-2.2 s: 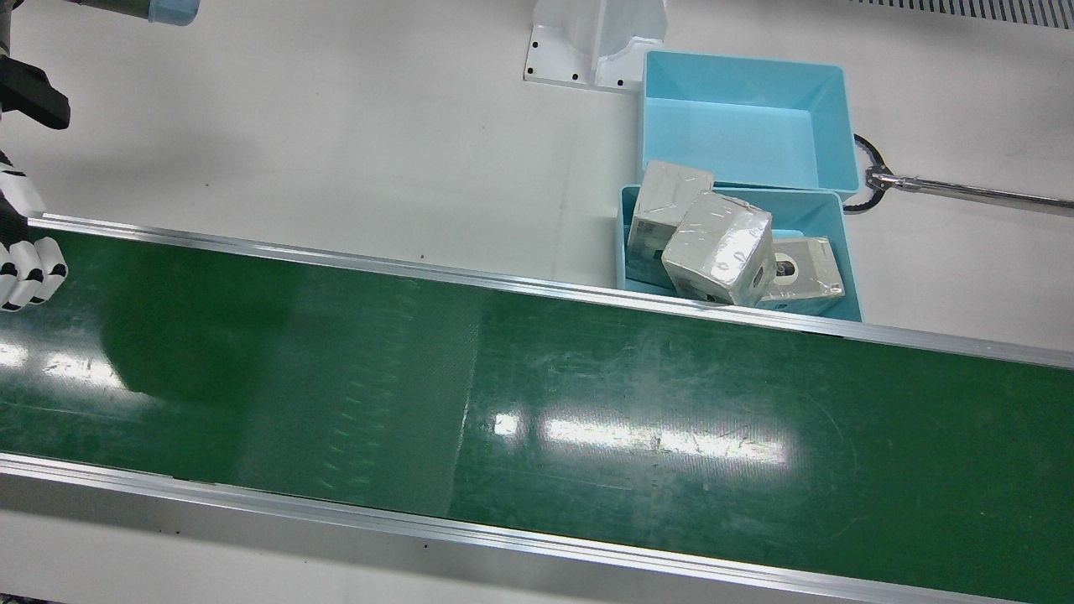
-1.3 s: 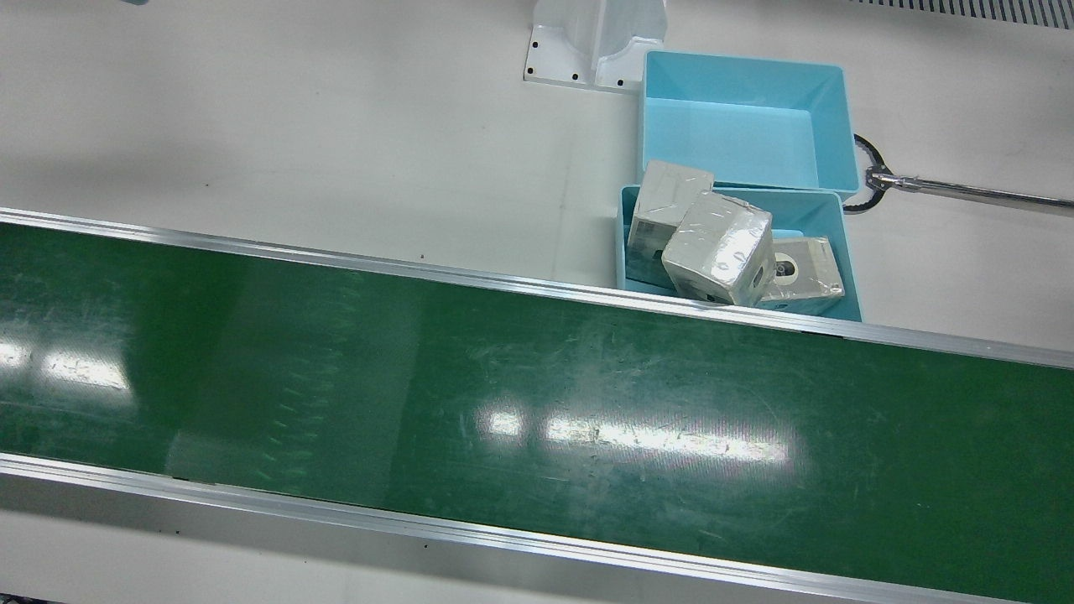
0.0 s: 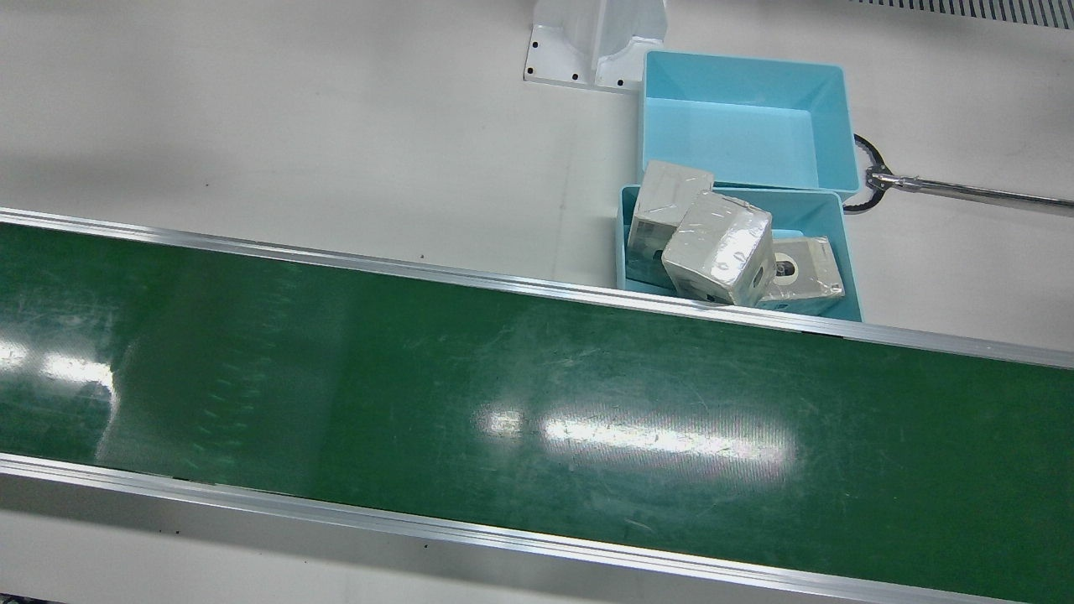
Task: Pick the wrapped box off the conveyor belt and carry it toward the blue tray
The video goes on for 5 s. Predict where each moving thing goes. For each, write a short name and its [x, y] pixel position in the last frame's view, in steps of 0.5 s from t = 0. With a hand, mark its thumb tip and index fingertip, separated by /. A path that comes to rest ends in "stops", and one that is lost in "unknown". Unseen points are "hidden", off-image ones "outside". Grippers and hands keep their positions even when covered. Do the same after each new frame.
large wrapped box: hidden hidden hidden hidden hidden hidden [1070, 446] [1065, 437] [1055, 430] [1034, 424] [1011, 418]
metal reacher tool: [951, 186] [951, 186] [951, 186] [951, 186] [951, 186] [951, 186] [951, 186] [951, 186] [951, 186] [973, 184] [997, 181]
five-fingered robot hand: outside outside outside [26, 227]/[7, 279] [171, 254]/[65, 279] [190, 253]/[119, 313] [186, 244]/[164, 354] [204, 188]/[67, 387] [202, 187]/[74, 376] [208, 179]/[88, 371] [215, 169]/[100, 367]

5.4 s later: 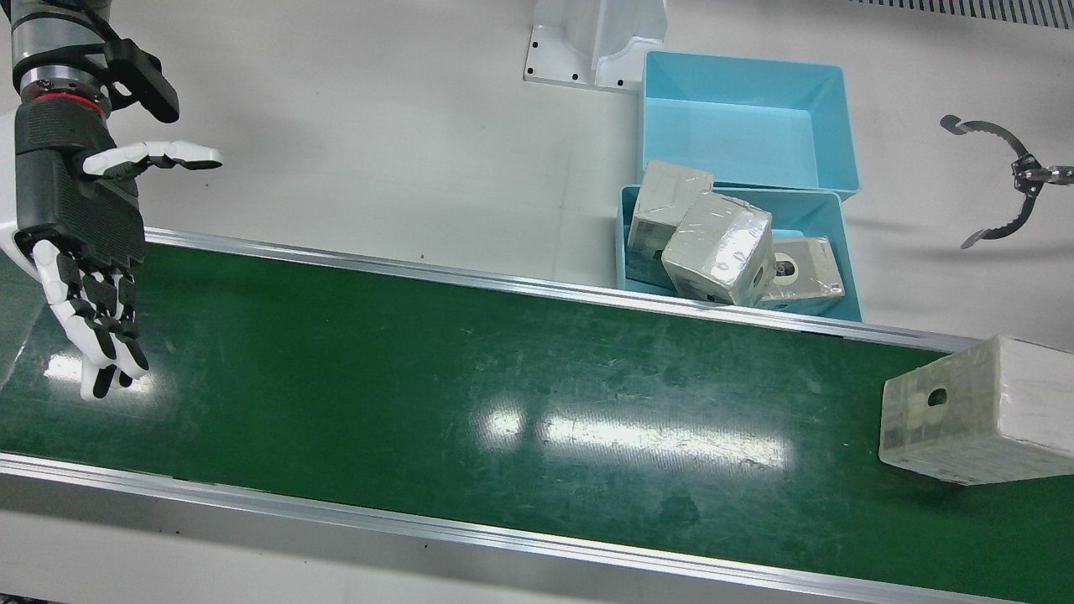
large wrapped box: [990, 413] [968, 408] [940, 403] [898, 397] [879, 395] [843, 389] [803, 382] [767, 378] [732, 373] [703, 369] [659, 363]
wrapped box with oval mark: [720, 252] [720, 252] [738, 250] [805, 245] [811, 252] [780, 205] [743, 151] stops
metal reacher tool: [1019, 178] [958, 237] [917, 273] [941, 234] [947, 239] [978, 146] [1010, 41] [972, 60] [945, 74] stops
five-fingered robot hand: [221, 159]/[111, 364] [203, 137]/[107, 349] [186, 120]/[104, 335] [182, 120]/[107, 322] [191, 102]/[117, 306] [199, 138]/[125, 331] [206, 181]/[135, 361] [233, 178]/[176, 361] [253, 177]/[206, 362] stops

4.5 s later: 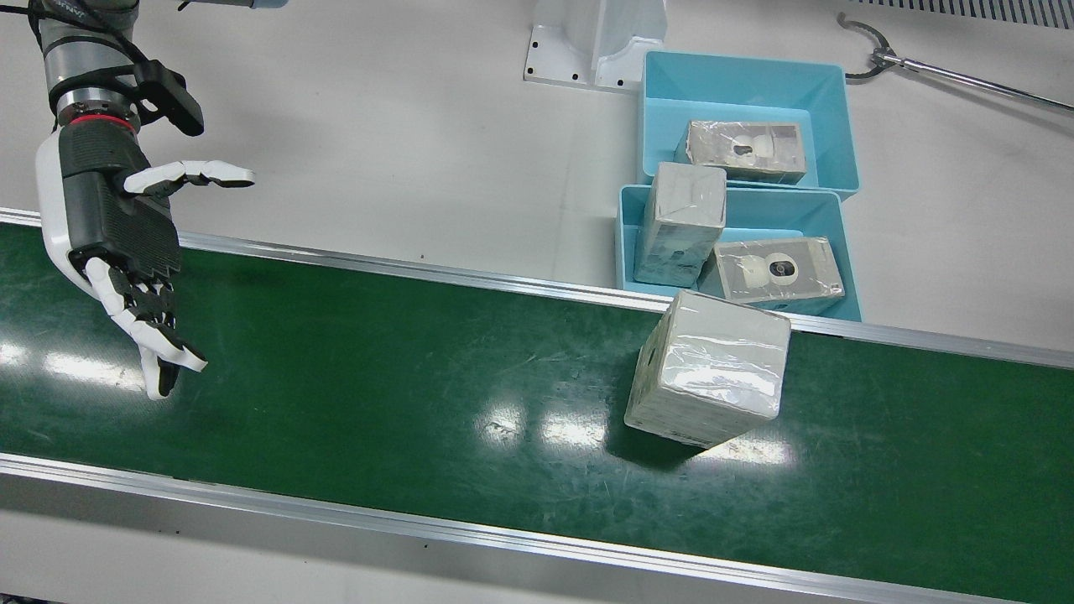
large wrapped box: [706, 369] [662, 363] [619, 357] [587, 353] [556, 349] [524, 344] [493, 340] [461, 335] [431, 332] [381, 324] [358, 321]
five-fingered robot hand: [253, 178]/[205, 366] [252, 174]/[201, 368] [250, 171]/[198, 371] [251, 179]/[199, 375] [251, 186]/[200, 379] [253, 197]/[204, 383] [259, 221]/[214, 385] [266, 242]/[223, 388] [272, 228]/[222, 394] [297, 210]/[245, 396] [314, 217]/[268, 401]

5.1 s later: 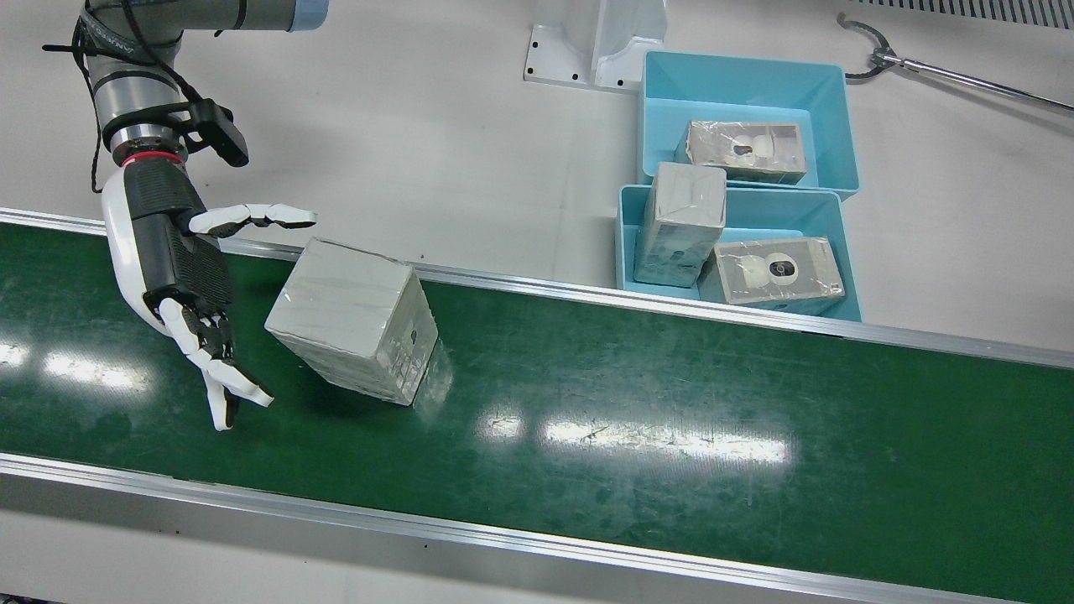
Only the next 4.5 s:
large wrapped box: [356, 320] [353, 311] [371, 236] [390, 160] [591, 187] [742, 214] [783, 218] [782, 229] [774, 242] [767, 253]
five-fingered robot hand: [316, 218]/[270, 401] [334, 243]/[371, 387] [335, 180]/[385, 305] [335, 116]/[399, 224] [550, 133]/[596, 249] [709, 154]/[746, 272] [745, 160]/[791, 264] [593, 177]/[605, 248] [410, 196]/[381, 230] [243, 213]/[176, 213]

